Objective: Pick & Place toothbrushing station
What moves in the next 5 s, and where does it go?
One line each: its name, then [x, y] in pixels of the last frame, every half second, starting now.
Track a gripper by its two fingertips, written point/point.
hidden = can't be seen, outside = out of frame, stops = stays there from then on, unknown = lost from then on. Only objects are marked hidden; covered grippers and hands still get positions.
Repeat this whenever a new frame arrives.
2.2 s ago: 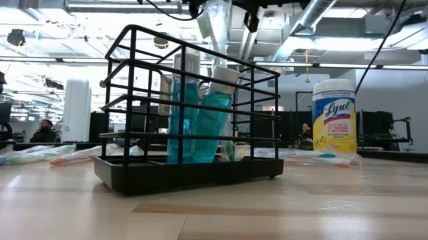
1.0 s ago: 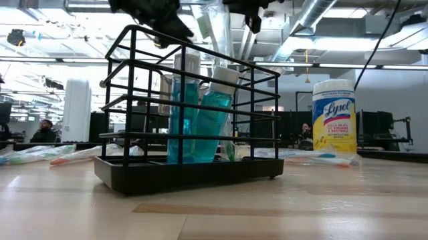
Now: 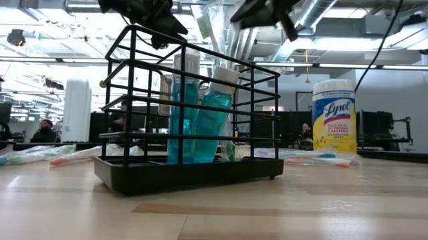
blue mouthwash bottle: [184, 110] [184, 110] [184, 110] [184, 110] [185, 109] [187, 109] [184, 107] [188, 110] [185, 107] [175, 111] [171, 115]
wrapped green toothbrush: [233, 37] [236, 37] [239, 36] [241, 36] [240, 45] [239, 53] [233, 69] [231, 81] [230, 84] [232, 87] [235, 95]
robot's left gripper: [187, 42]/[188, 33] [191, 39]/[192, 30] [193, 38]/[194, 29] [193, 37]/[194, 29] [193, 37]/[194, 28] [193, 37]/[194, 28] [198, 45]/[199, 37] [200, 48]/[202, 40] stops
robot's right gripper: [233, 25]/[235, 28] outside outside/[250, 3] outside [238, 14]/[240, 18] [237, 20]/[239, 24] [224, 23]/[226, 27] [218, 27]/[220, 31] [222, 46]/[224, 49] [219, 51]/[226, 62] [213, 32]/[222, 52]

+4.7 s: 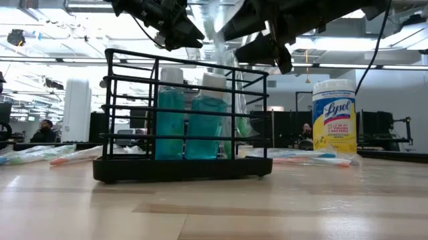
wrapped green toothbrush: [233, 89] [237, 99] stops
robot's left gripper: [202, 46]/[204, 39] [202, 46]/[204, 38] [202, 46]/[204, 38] [202, 46]/[204, 39] [201, 49]/[203, 41] [156, 93]/[165, 86] [141, 116]/[156, 109] [147, 112]/[162, 105] [154, 109]/[168, 101] stops
robot's right gripper: [214, 42]/[224, 60] [214, 29]/[221, 42] [216, 27]/[217, 30] outside/[231, 8] [244, 32]/[250, 38] [242, 30]/[247, 35] [248, 38]/[251, 43] [255, 88]/[258, 92] [260, 121]/[263, 125] [268, 130]/[271, 133] [267, 143]/[271, 147]

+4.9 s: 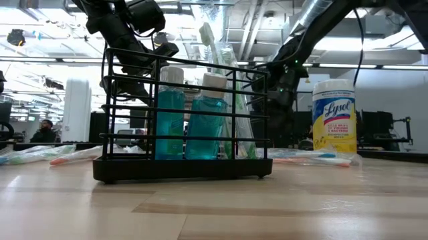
wrapped blue toothbrush: [273, 153] [273, 153] [273, 144] [274, 136] [274, 128] [257, 55] [242, 1] hidden [234, 5] [276, 3] [255, 15]
robot's left gripper: [157, 108]/[170, 99] [158, 107]/[171, 98] [158, 107]/[171, 98] [153, 113]/[166, 104] [162, 112]/[174, 102] [175, 101]/[185, 91] [173, 78]/[180, 69] [169, 59]/[173, 50] [168, 55]/[172, 43] [168, 59]/[172, 49] [169, 58]/[172, 47]
robot's right gripper: [267, 140]/[270, 143] [261, 145]/[264, 148] [260, 133]/[264, 137] [272, 157]/[276, 159] [249, 120]/[249, 121] [230, 9]/[230, 9] outside outside outside [270, 0]/[270, 0] [251, 9]/[251, 9]

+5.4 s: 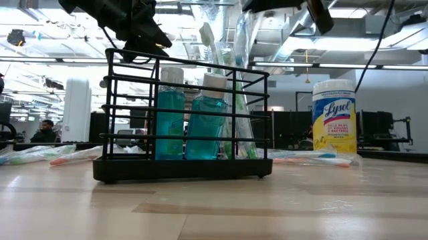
wrapped blue toothbrush: [244, 28] [237, 46] [235, 60] [241, 75] [241, 55] [237, 63] [235, 67] [233, 69] [232, 70] [228, 68] [224, 65]
robot's left gripper: [169, 58]/[171, 47] [168, 59]/[170, 48] [166, 61]/[168, 51] [166, 61]/[168, 52] [166, 62]/[168, 53] [166, 64]/[168, 57] stops
robot's right gripper: [245, 13]/[245, 13] [233, 34]/[233, 34] [233, 41]/[233, 41] [235, 51]/[235, 51] [239, 31]/[239, 31] [239, 37]/[239, 37] [217, 27]/[217, 27] [218, 13]/[218, 13] [216, 36]/[216, 36] [219, 44]/[219, 44] [217, 45]/[217, 45]

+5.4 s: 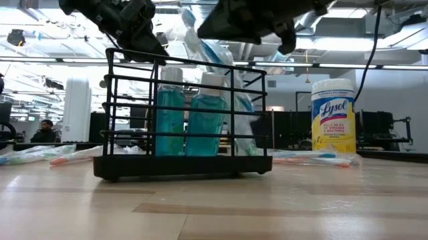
robot's left gripper: [166, 65]/[169, 60] [168, 60]/[169, 55] [170, 35]/[171, 25] [170, 34]/[171, 25] [169, 36]/[171, 25] [153, 48]/[154, 33] [168, 22]/outside [173, 27]/[179, 2] [164, 47]/[171, 23] [172, 34]/[179, 6] [174, 28]/outside
robot's right gripper: [200, 37]/[200, 37] [208, 48]/[208, 48] [191, 31]/[198, 38] outside/[206, 0] outside outside outside outside stops

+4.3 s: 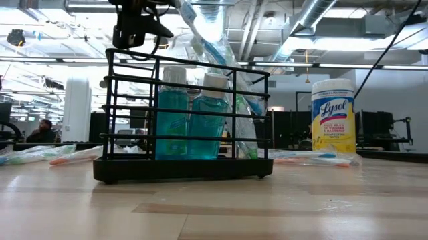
wrapped blue toothbrush: [219, 57] [218, 58] [218, 59] [219, 60] [221, 60] [223, 59] [224, 58] [235, 57] [248, 57] [252, 67] [256, 80]
robot's left gripper: [173, 36]/[180, 10] [175, 27]/outside [173, 38]/[182, 4] [175, 22]/[178, 9] [178, 18]/[178, 18] [187, 23]/[187, 23] [190, 16]/[190, 16] outside outside outside [258, 8]/[259, 5]

